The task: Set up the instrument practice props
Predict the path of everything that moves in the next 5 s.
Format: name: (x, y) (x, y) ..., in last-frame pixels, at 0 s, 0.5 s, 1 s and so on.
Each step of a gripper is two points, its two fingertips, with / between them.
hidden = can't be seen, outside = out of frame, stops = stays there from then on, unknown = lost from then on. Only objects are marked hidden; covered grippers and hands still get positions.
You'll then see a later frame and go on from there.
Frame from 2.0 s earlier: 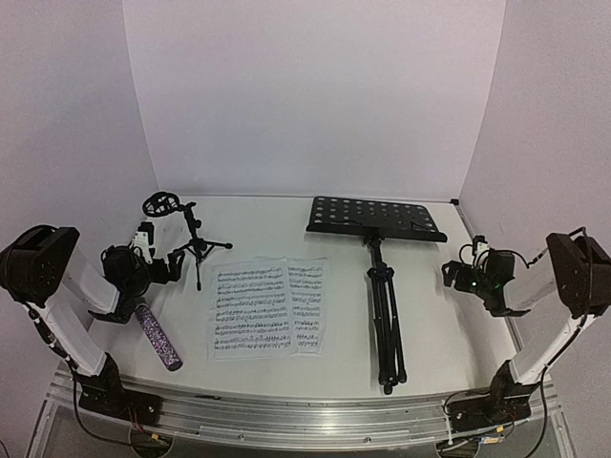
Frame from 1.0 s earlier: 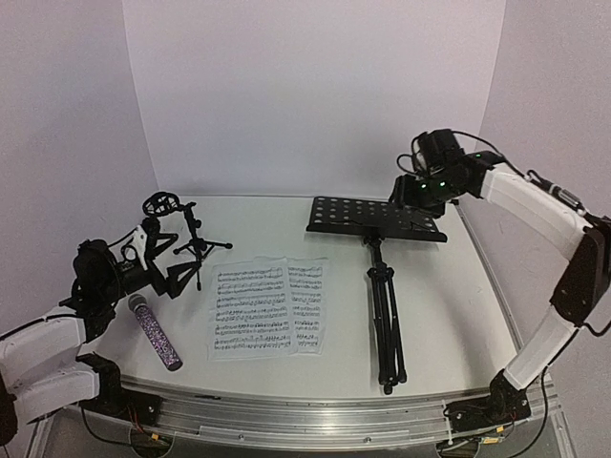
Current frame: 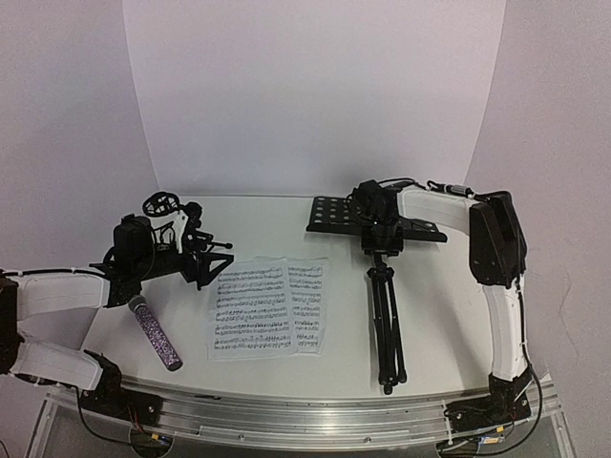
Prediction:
black tripod music stand: (378, 277) (378, 277) (375, 276) (379, 245) (370, 168) (362, 115) (364, 108) (363, 109) (370, 112) (367, 110) (366, 110)
robot's left gripper: (211, 237)/(232, 258) (212, 235)/(233, 255) (210, 234)/(232, 254) (223, 228)/(242, 247) (285, 220)/(297, 241) (344, 208)/(357, 224) (348, 190)/(360, 200) (344, 193)/(346, 196) (351, 197)/(354, 200) stops
robot's right gripper: (372, 256)/(386, 257) (371, 264)/(387, 265) (375, 262)/(378, 262) (378, 240)/(382, 241) (366, 168)/(371, 169) (359, 118)/(365, 119) (359, 126)/(364, 127) (354, 129)/(359, 129) (355, 136)/(377, 133) (349, 155)/(384, 144) (361, 212)/(386, 197)

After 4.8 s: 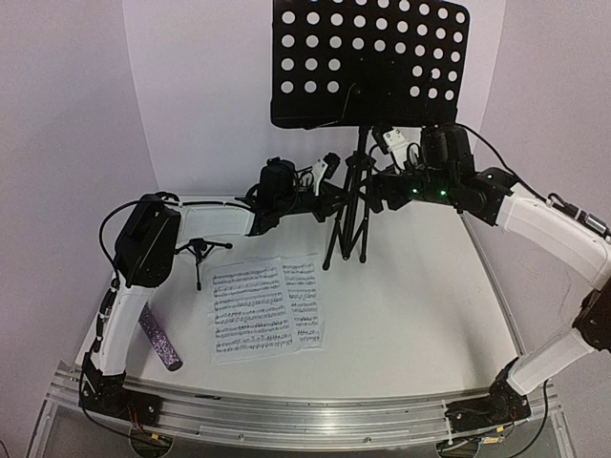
black tripod music stand: (366, 110) (366, 110) (365, 110) (362, 111) (364, 116) (367, 122) (376, 130) (384, 137) (383, 142) (367, 142) (351, 136)
sheet music page: (250, 309) (250, 309) (250, 309) (250, 309) (248, 310) (247, 311) (246, 312) (245, 313) (241, 315) stops
sheet music page: (284, 302) (284, 302) (284, 302) (283, 302) (281, 302) (279, 302) (277, 302) (273, 301) (264, 301) (255, 302) (252, 302)
robot's left gripper: (349, 196)/(351, 198) (348, 196)/(350, 199) (349, 196)/(351, 198) (345, 195)/(347, 197) (347, 203)/(348, 205) (341, 209)/(342, 212) (349, 218)/(349, 222) (345, 229)/(345, 232) (338, 236)/(338, 240) (324, 241)/(324, 244) (316, 235)/(316, 239)
robot's right gripper: (354, 189)/(385, 173) (381, 252)/(401, 242) (362, 245)/(374, 236) (358, 241)/(360, 240) (378, 263)/(380, 262) (375, 277)/(377, 276) (385, 294)/(388, 293) (384, 308)/(388, 307) (384, 320)/(389, 319) (380, 321)/(385, 320) (398, 323)/(422, 320)

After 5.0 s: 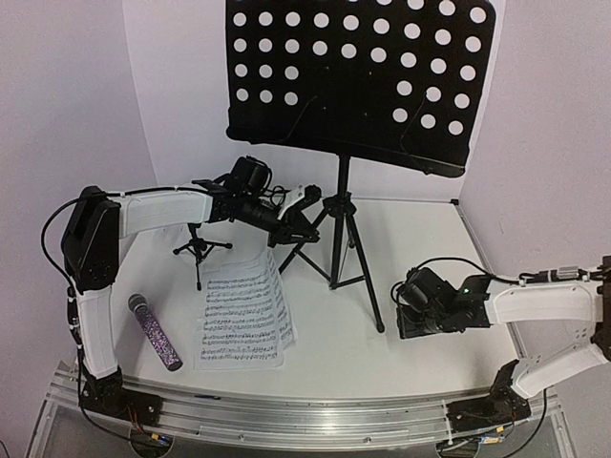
robot's right gripper: (398, 323)/(422, 320) (371, 281)/(396, 269) (354, 249)/(363, 244) (366, 249)/(368, 247) (373, 251)/(374, 249) (373, 250)/(374, 248) (376, 246)/(388, 235) (374, 211)/(394, 190) (342, 223)/(352, 197) (342, 208)/(347, 191) (344, 208)/(348, 193)

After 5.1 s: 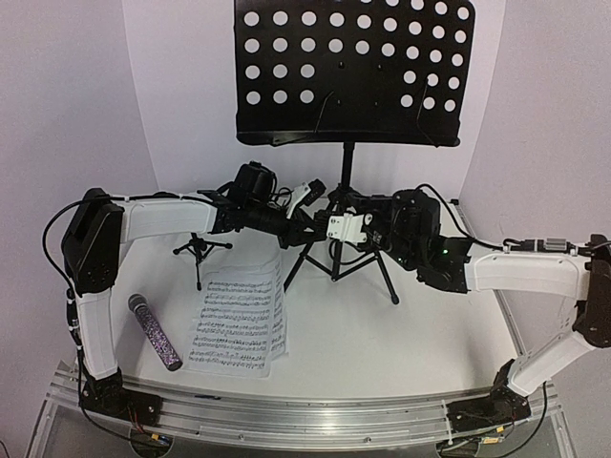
robot's right gripper: (346, 212)/(349, 197) (346, 215)/(349, 198) (340, 209)/(342, 198) (342, 204)/(345, 199) (346, 204)/(351, 202) (347, 203)/(351, 206) (350, 226)/(350, 226) (351, 198)/(366, 207) (326, 230)/(336, 204) (334, 217)/(337, 197) (340, 209)/(342, 196)

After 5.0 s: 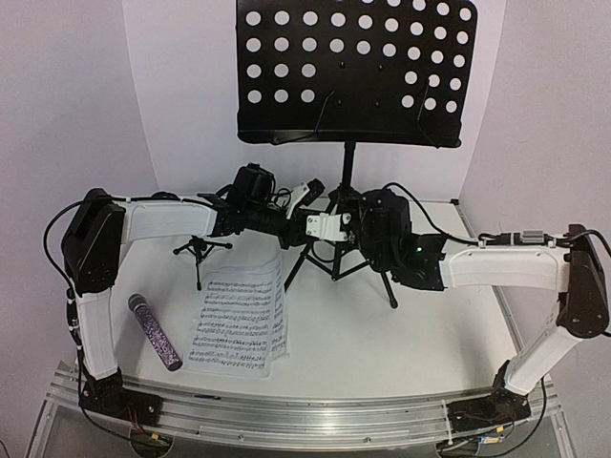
robot's right gripper: (340, 209)/(342, 196) (341, 204)/(342, 197) (342, 201)/(349, 197) (344, 200)/(352, 202) (348, 201)/(351, 208) (354, 203)/(353, 209) (366, 208)/(372, 223) (329, 227)/(348, 199) (338, 224)/(340, 197) (340, 215)/(341, 200) (339, 205)/(339, 205)

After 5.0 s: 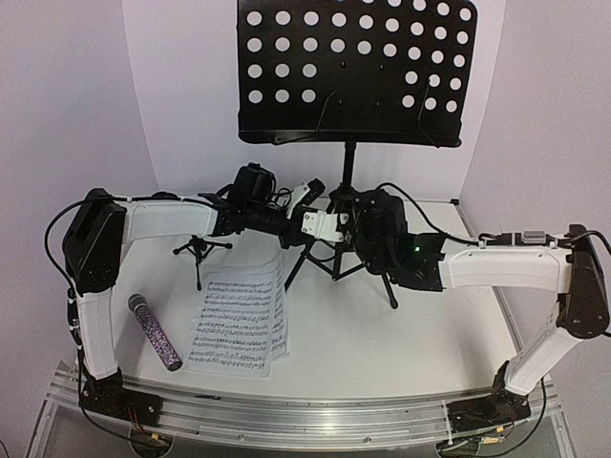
sheet music page: (233, 322) (233, 322) (233, 322) (233, 322) (233, 322) (233, 322) (233, 322) (233, 322) (235, 323) (244, 325) (235, 343)
sheet music page: (245, 308) (245, 308) (245, 308) (245, 308) (245, 308) (245, 308) (245, 308) (245, 308) (250, 311) (259, 303) (308, 277)
robot's left gripper: (324, 234)/(326, 237) (325, 234)/(326, 237) (325, 234)/(326, 237) (324, 238)/(327, 245) (320, 243)/(325, 259) (300, 222)/(303, 243) (247, 270)/(255, 288) (236, 293)/(246, 308) (232, 303)/(244, 311) (230, 304)/(244, 309) (236, 281)/(246, 292)
robot's right gripper: (339, 204)/(339, 204) (342, 202)/(342, 202) (372, 191)/(372, 191) (380, 210)/(393, 209) (367, 235)/(389, 230) (333, 260)/(368, 246) (278, 291)/(309, 290) (279, 316)/(295, 317) (284, 319)/(284, 319) (286, 289)/(286, 289) (324, 270)/(324, 270)

